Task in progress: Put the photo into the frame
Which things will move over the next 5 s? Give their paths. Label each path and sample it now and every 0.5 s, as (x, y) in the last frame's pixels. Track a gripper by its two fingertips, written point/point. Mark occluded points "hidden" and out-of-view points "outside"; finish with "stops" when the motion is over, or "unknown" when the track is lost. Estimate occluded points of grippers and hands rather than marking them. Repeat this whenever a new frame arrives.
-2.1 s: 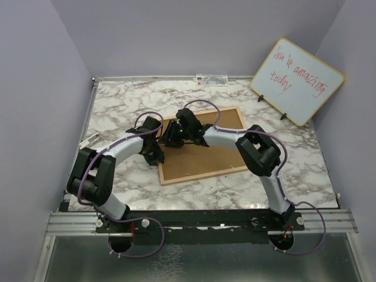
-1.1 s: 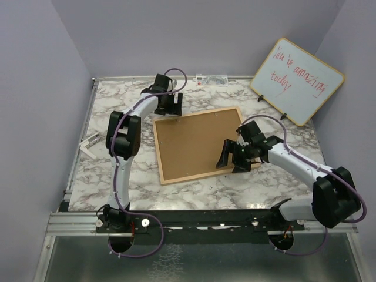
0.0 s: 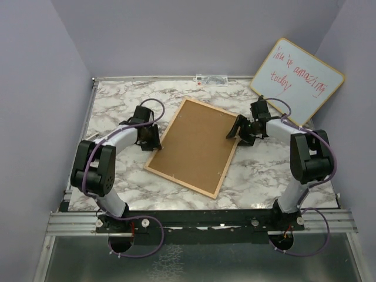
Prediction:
wooden picture frame: (197, 145) (199, 143) (199, 143) (199, 143) (199, 143) (197, 141) (195, 139) (194, 138) (194, 138) (193, 138) (192, 136)
robot's left gripper: (155, 149)/(162, 148) (153, 162)/(163, 158) (155, 169)/(162, 166) stops
robot's right gripper: (227, 138)/(238, 144) (232, 119)/(244, 126) (193, 132)/(199, 137) (167, 150)/(172, 154) (160, 150)/(165, 154) (159, 151)/(165, 154) (157, 150)/(163, 154) stops

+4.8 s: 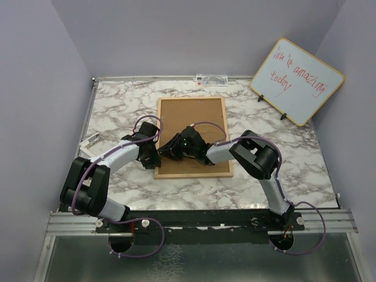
robot's left gripper: (156, 168)/(159, 167) (156, 168)/(159, 166) (154, 165)/(160, 163) (150, 144)/(161, 139) (157, 140)/(158, 140) (159, 153)/(160, 152) (151, 150)/(158, 146) (154, 147)/(157, 146) (154, 147)/(156, 146) (154, 146)/(156, 145) (157, 147)/(159, 146)
robot's right gripper: (158, 150)/(161, 153) (159, 150)/(160, 152) (166, 138)/(168, 141) (174, 124)/(177, 127) (170, 123)/(173, 126) (169, 126)/(172, 128) (157, 128)/(161, 131) (153, 130)/(156, 132) (152, 129)/(155, 131) (153, 129)/(154, 130) (162, 130)/(163, 130)

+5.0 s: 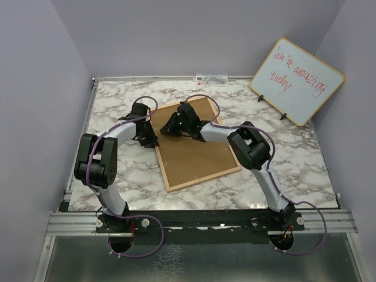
wooden picture frame: (192, 142) (200, 152) (202, 155) stops
robot's left gripper: (156, 147)/(159, 145) (165, 160)/(167, 159) (149, 145)/(161, 139) (151, 138)/(159, 133) (156, 135)/(158, 133) stops
robot's right gripper: (162, 130)/(163, 130) (178, 125)/(180, 125) (175, 133)/(178, 134) (166, 140)/(170, 139) (165, 140)/(169, 139) (164, 141)/(168, 139) stops

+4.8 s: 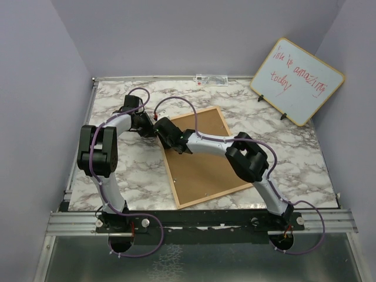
robot's left gripper: (157, 136)/(158, 135) (157, 136)/(158, 134) (157, 136)/(158, 135) (157, 138)/(159, 137) (157, 138)/(159, 137) (157, 138)/(159, 137) (157, 135)/(159, 133) (158, 115)/(167, 110) (178, 109)/(185, 108) (183, 110)/(187, 111) (186, 111)/(189, 111)
robot's right gripper: (165, 142)/(167, 141) (166, 142)/(166, 142) (165, 143)/(167, 142) (165, 144)/(168, 142) (164, 144)/(171, 140) (164, 144)/(174, 139) (179, 139)/(189, 137) (204, 117)/(209, 118) (204, 115)/(205, 115) (202, 114)/(202, 115) (199, 114)/(199, 114)

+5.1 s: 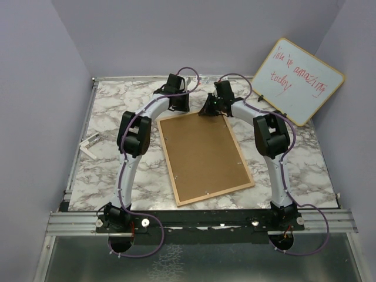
wooden picture frame: (203, 155) (203, 155) (203, 155) (203, 155) (203, 155) (201, 150) (199, 143) (198, 140) (198, 137) (194, 129) (177, 121)
robot's left gripper: (186, 110)/(189, 111) (177, 100)/(181, 99) (144, 111)/(153, 107) (125, 145)/(137, 137) (125, 159)/(137, 150) (136, 163)/(150, 152) (157, 158)/(167, 149) (170, 153)/(174, 149) (172, 147)/(174, 145) (169, 128)/(171, 126) (158, 109)/(161, 109)
robot's right gripper: (199, 114)/(199, 114) (206, 108)/(208, 109) (169, 142)/(177, 141) (167, 163)/(174, 161) (167, 162)/(170, 161) (168, 155)/(168, 155) (167, 136)/(167, 136) (165, 139)/(165, 139) (161, 129)/(175, 130) (174, 131)/(190, 127) (168, 101)/(185, 104)

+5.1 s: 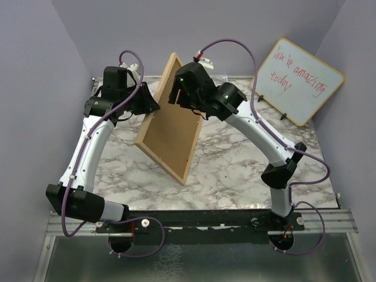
wooden picture frame: (173, 119) (175, 118) (179, 125) (184, 132) (199, 140) (201, 144) (195, 152) (195, 153) (196, 153) (194, 152) (192, 150)
robot's left gripper: (156, 107)/(159, 107) (163, 101)/(167, 102) (175, 106)/(179, 108) (180, 105)/(193, 115) (192, 94)/(208, 105) (164, 119)/(181, 116) (152, 127)/(168, 122) (156, 107)/(172, 104) (173, 89)/(187, 87) (180, 100)/(191, 100) (174, 107)/(184, 107)
robot's right gripper: (171, 96)/(188, 100) (173, 79)/(190, 88) (183, 88)/(198, 100) (194, 96)/(203, 103) (216, 113)/(222, 119) (224, 138)/(226, 140) (219, 138)/(223, 142) (226, 130)/(238, 137) (193, 170)/(203, 165) (191, 207)/(195, 203) (204, 197)/(211, 195)

